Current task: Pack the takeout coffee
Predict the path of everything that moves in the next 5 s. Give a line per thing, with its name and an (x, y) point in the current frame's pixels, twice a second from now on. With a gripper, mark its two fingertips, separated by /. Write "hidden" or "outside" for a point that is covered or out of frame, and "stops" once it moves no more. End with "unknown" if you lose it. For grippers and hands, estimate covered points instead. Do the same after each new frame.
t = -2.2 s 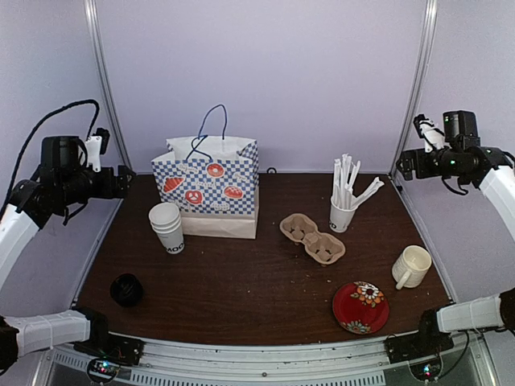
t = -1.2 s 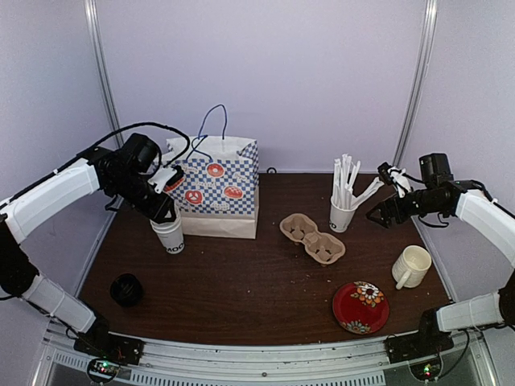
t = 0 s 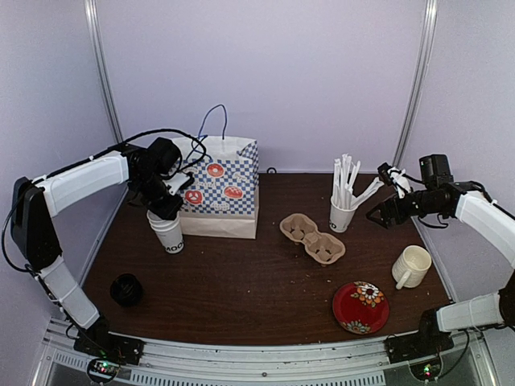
white paper cup: (165, 224) (143, 215) (130, 216) (118, 216) (127, 178) (203, 221) (262, 266) (262, 269) (263, 272) stops
stack of white paper cups: (167, 230) (145, 220) (133, 225) (123, 228) (123, 228) (123, 228) (123, 228) (123, 228) (123, 228) (123, 228) hidden
robot's left gripper: (173, 217)/(173, 218) (155, 210)/(155, 210) (139, 206)/(139, 207) (127, 206)/(127, 206) (115, 165)/(116, 165) (236, 232)/(236, 232) (266, 267)/(266, 267) (266, 273)/(266, 274) (267, 272)/(268, 277) (248, 230)/(255, 252) (140, 238)/(157, 250)
robot's right gripper: (367, 215)/(384, 204) (367, 215)/(383, 204) (366, 215)/(382, 204) (366, 215)/(382, 204) (367, 212)/(383, 201) (373, 200)/(391, 189) (374, 202)/(392, 191) (374, 210)/(391, 199) (372, 210)/(389, 200) (370, 208)/(385, 198) (367, 213)/(381, 203)

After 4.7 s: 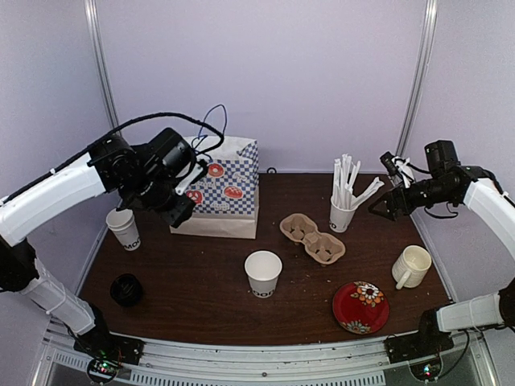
black cup lid: (126, 288) (126, 288) (126, 288) (126, 288) (126, 288) (125, 286) (129, 262) (180, 191) (216, 172) (251, 153) (270, 140)
robot's left gripper: (177, 206)/(191, 218) (121, 263)/(141, 272) (126, 283)/(141, 286) (126, 285)/(139, 286) (131, 286)/(141, 287) (135, 287)/(140, 287) (135, 268)/(138, 268) (209, 180)/(210, 181) (257, 141)/(258, 141) (270, 143)/(270, 143) (274, 142)/(274, 142)
robot's right gripper: (369, 208)/(383, 198) (364, 217)/(378, 207) (364, 217)/(377, 207) (363, 218)/(377, 208) (363, 218)/(376, 209) (363, 218)/(376, 209) (363, 219)/(376, 210) (368, 171)/(379, 162) (316, 162)/(318, 166) (286, 136)/(282, 149) (276, 127)/(269, 144)

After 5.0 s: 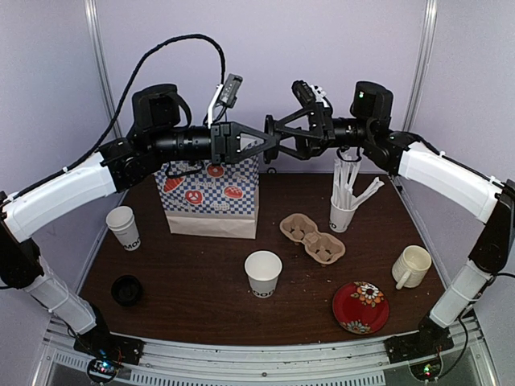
black cup lid: (270, 140) (270, 138) (270, 153) (288, 186) (282, 214) (268, 243) (266, 259) (264, 261) stops
robot's left gripper: (274, 142)/(275, 142) (274, 140)/(275, 141) (259, 159)/(267, 165) (209, 200)/(224, 211) (166, 205)/(194, 218) (155, 203)/(185, 213) (151, 204)/(180, 212) (152, 208)/(181, 217) (162, 214)/(189, 223) (210, 230)/(232, 237) (227, 241)/(248, 241)
robot's right gripper: (276, 127)/(269, 144) (275, 127)/(269, 141) (272, 145)/(271, 154) (287, 186)/(294, 178) (281, 221)/(283, 199) (266, 255)/(264, 231) (266, 269)/(264, 244) (262, 272)/(260, 246) (264, 272)/(261, 239) (298, 247)/(303, 229) (275, 256)/(284, 249)

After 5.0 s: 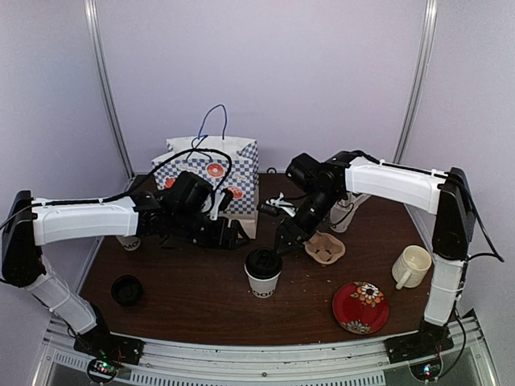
robot's left gripper: (227, 241)/(248, 241) (236, 247)/(252, 246) (238, 252)/(254, 251) (242, 256)/(257, 256) (244, 255)/(259, 255) (244, 255)/(259, 255) (245, 256)/(259, 255) (242, 257)/(257, 257) (239, 255)/(256, 256) (238, 250)/(256, 253) (243, 237)/(260, 240)
robot's right gripper: (275, 256)/(284, 249) (273, 256)/(280, 252) (273, 259)/(280, 254) (274, 262)/(282, 257) (283, 264)/(292, 256) (282, 271)/(289, 267) (282, 271)/(291, 269) (286, 262)/(295, 259) (287, 254)/(296, 250) (292, 250)/(300, 244) (288, 261)/(295, 258)

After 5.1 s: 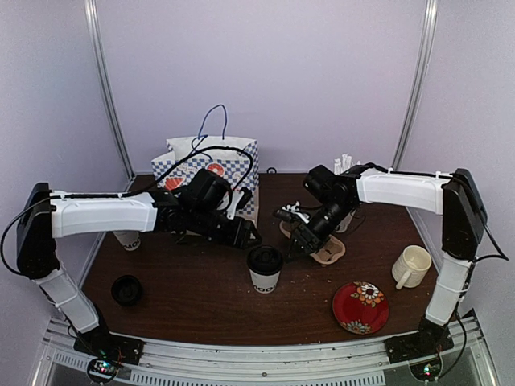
robot's left gripper: (244, 238)/(260, 241) (226, 245)/(240, 245) (235, 262)/(246, 260) (238, 260)/(250, 256) (238, 259)/(249, 256) (237, 258)/(249, 254) (238, 258)/(250, 254) (238, 258)/(249, 255) (228, 257)/(243, 256) (233, 235)/(254, 237) (236, 237)/(252, 239)
robot's right gripper: (286, 261)/(293, 258) (284, 261)/(291, 258) (284, 259)/(289, 258) (284, 260)/(289, 259) (284, 261)/(289, 260) (284, 261)/(289, 260) (283, 263)/(289, 262) (283, 263)/(289, 263) (285, 251)/(292, 251) (287, 249)/(295, 248) (286, 260)/(292, 260)

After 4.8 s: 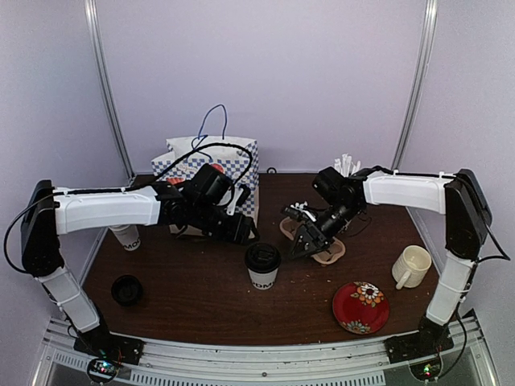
robot's left gripper: (240, 235)/(258, 238) (223, 239)/(236, 238) (235, 246)/(247, 244) (238, 249)/(249, 246) (238, 252)/(249, 249) (238, 251)/(250, 249) (234, 241)/(249, 241) (235, 230)/(249, 241) (254, 222)/(264, 250) (265, 239)/(270, 265) (267, 244)/(271, 267)
robot's right gripper: (289, 259)/(296, 258) (280, 264)/(286, 264) (278, 263)/(284, 264) (278, 263)/(284, 265) (279, 265)/(286, 267) (279, 262)/(288, 262) (282, 255)/(290, 253) (293, 241)/(299, 234) (343, 217)/(344, 202) (357, 208)/(358, 194) (355, 208)/(354, 195)

